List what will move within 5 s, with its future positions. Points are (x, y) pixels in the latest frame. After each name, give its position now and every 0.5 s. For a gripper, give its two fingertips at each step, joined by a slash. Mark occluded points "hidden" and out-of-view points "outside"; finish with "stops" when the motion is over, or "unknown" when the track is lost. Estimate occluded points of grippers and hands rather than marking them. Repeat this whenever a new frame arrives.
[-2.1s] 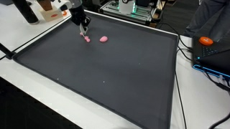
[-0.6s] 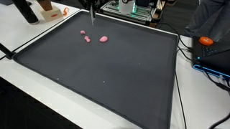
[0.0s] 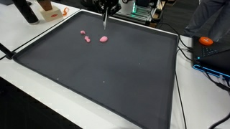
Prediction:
white scraper with markers: (105, 20) (108, 22) (110, 24) (111, 26) (112, 29) (111, 31) (110, 33) (108, 33) (103, 34) (97, 34) (90, 33)
gripper: (104, 21)/(105, 21) (106, 23)/(107, 23) (108, 24)/(109, 24) (111, 27)/(111, 27) (111, 32)/(112, 32) (110, 34)/(111, 34) (108, 36)/(109, 36) (106, 35)/(106, 35) (101, 34)/(101, 34) (97, 33)/(97, 33) (93, 33)/(94, 33)

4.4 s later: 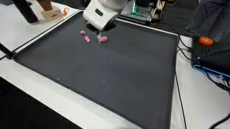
white scraper with markers: (99, 34) (92, 33) (85, 32) (78, 30) (73, 29) (69, 29) (68, 28) (71, 25) (73, 22) (74, 17) (80, 11)
gripper: (97, 33)/(97, 33) (95, 33)/(96, 33) (85, 33)/(85, 33) (79, 33)/(79, 33) (74, 32)/(74, 32) (70, 32)/(71, 32) (69, 31)/(70, 31) (72, 28)/(72, 28) (73, 25)/(74, 26) (75, 21)/(75, 21) (81, 14)/(81, 14)

